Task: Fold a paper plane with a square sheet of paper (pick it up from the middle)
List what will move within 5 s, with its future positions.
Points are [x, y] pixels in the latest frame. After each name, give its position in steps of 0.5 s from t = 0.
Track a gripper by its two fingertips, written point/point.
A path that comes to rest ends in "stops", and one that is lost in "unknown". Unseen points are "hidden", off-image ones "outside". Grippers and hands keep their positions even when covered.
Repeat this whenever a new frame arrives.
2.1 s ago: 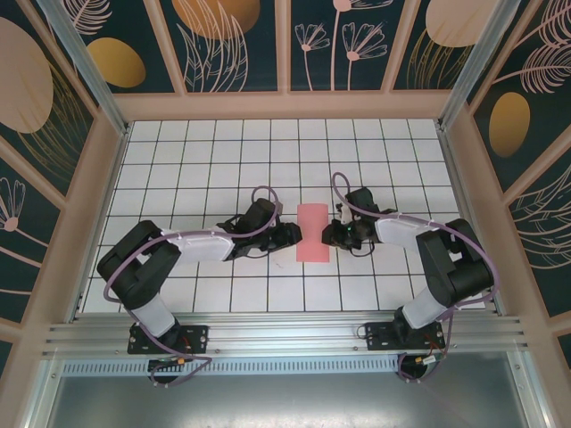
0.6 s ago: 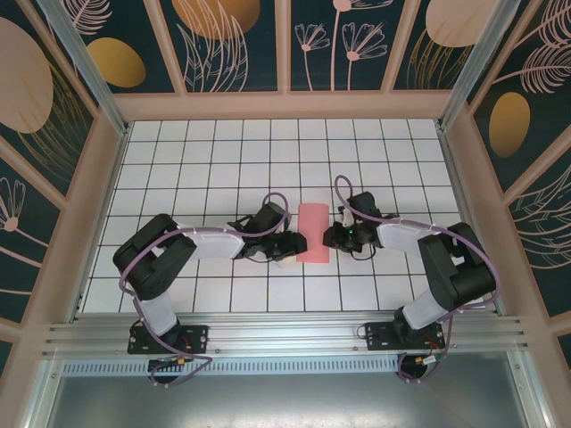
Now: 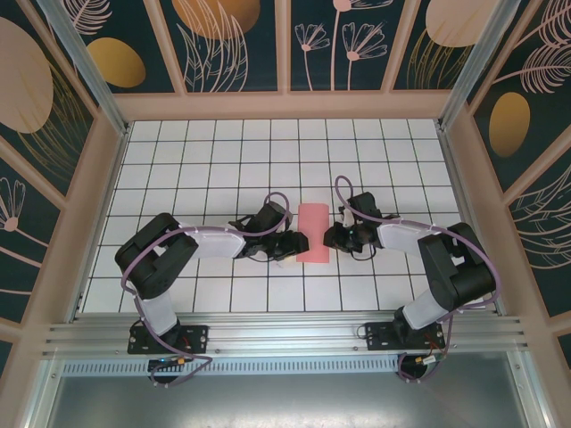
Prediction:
robot's left gripper: [296, 253]/[307, 249] [296, 253]/[308, 249] [296, 252]/[308, 248] [299, 251]/[310, 247] [300, 249]/[310, 244] [301, 246]/[311, 240] [304, 244]/[311, 238] [304, 240]/[304, 239] stops
robot's right gripper: [325, 242]/[330, 244] [326, 243]/[330, 244] [326, 243]/[330, 244] [326, 243]/[330, 244] [326, 243]/[330, 244] [326, 243]/[330, 244] [326, 243]/[330, 244] [324, 228]/[333, 229] [301, 252]/[312, 244] [298, 254]/[309, 243] [301, 246]/[304, 242]

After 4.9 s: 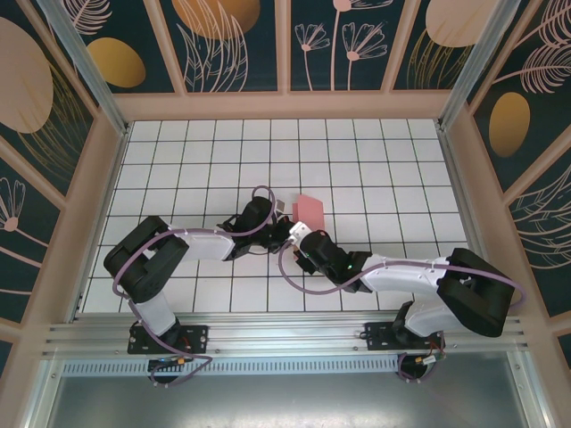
pink sheet of paper: [309, 228] [307, 229] [294, 233] [294, 236] [296, 237] [297, 237] [298, 236] [299, 235] stops
robot's left gripper: [302, 236]/[303, 235] [290, 233]/[301, 226] [255, 237]/[265, 230] [258, 247]/[262, 245] [271, 250]/[274, 248] [272, 252]/[274, 250] [274, 250]/[277, 249] stops
robot's right gripper: [300, 247]/[305, 241] [301, 245]/[301, 245] [278, 240]/[278, 240] [277, 242]/[277, 242] [282, 244]/[282, 244] [286, 241]/[287, 241] [294, 238]/[295, 238] [300, 237]/[300, 236] [301, 241]/[302, 241] [301, 242]/[302, 242] [303, 235]/[304, 235]

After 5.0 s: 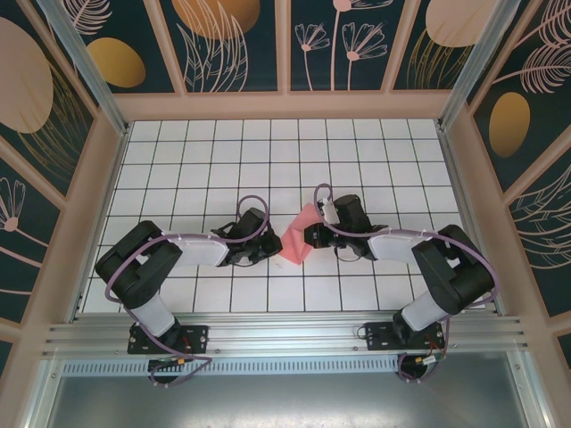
robot's left gripper: [277, 248]/[279, 247] [277, 248]/[280, 247] [276, 248]/[279, 247] [274, 246]/[282, 243] [292, 237]/[298, 234] [293, 241]/[298, 238] [293, 240]/[298, 238] [293, 240]/[298, 238] [294, 240]/[298, 238] [293, 238]/[298, 235] [288, 243]/[292, 241]

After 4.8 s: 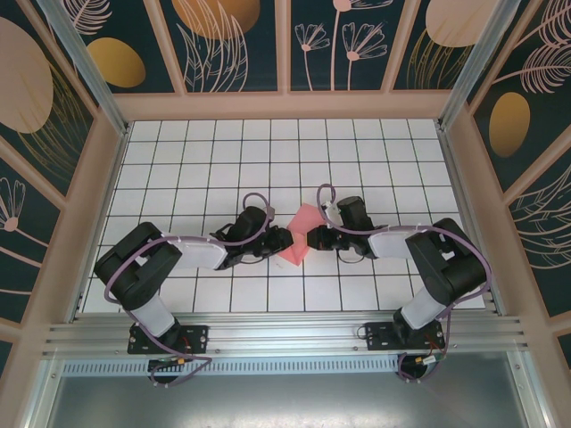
robot's left gripper: [289, 242]/[293, 240] [286, 246]/[289, 245] [285, 249]/[288, 248] [285, 249]/[288, 248] [286, 249]/[289, 247] [288, 245]/[291, 244] [287, 248]/[289, 247] [287, 243]/[291, 242] [298, 227]/[300, 226] [295, 235]/[298, 234] [293, 237]/[296, 236]

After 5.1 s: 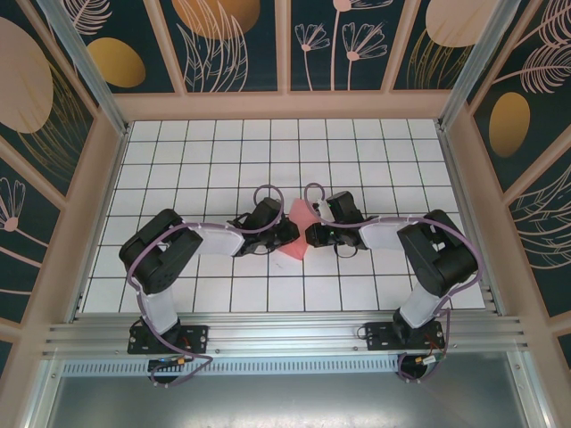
robot's left gripper: [294, 235]/[297, 233] [293, 229]/[296, 227] [291, 229]/[295, 227] [289, 222]/[294, 220] [288, 225]/[294, 222] [296, 232]/[299, 230] [295, 243]/[298, 241] [300, 242]/[303, 240] [298, 250]/[301, 249] [300, 248]/[303, 246] [300, 254]/[303, 252]

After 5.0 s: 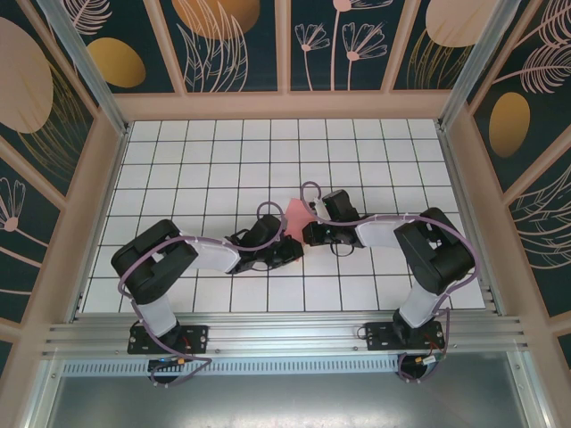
robot's left gripper: [300, 254]/[303, 252] [300, 256]/[303, 254] [301, 254]/[305, 252] [300, 257]/[303, 256] [287, 226]/[289, 225] [293, 231]/[296, 229] stops
robot's right gripper: [304, 236]/[305, 236] [304, 236]/[305, 236] [304, 236]/[305, 236] [304, 236]/[306, 235] [304, 236]/[306, 236] [303, 236]/[306, 235] [302, 226]/[306, 226] [291, 250]/[292, 249] [296, 253]/[297, 253] [298, 254]/[299, 254] [302, 258]/[305, 258]

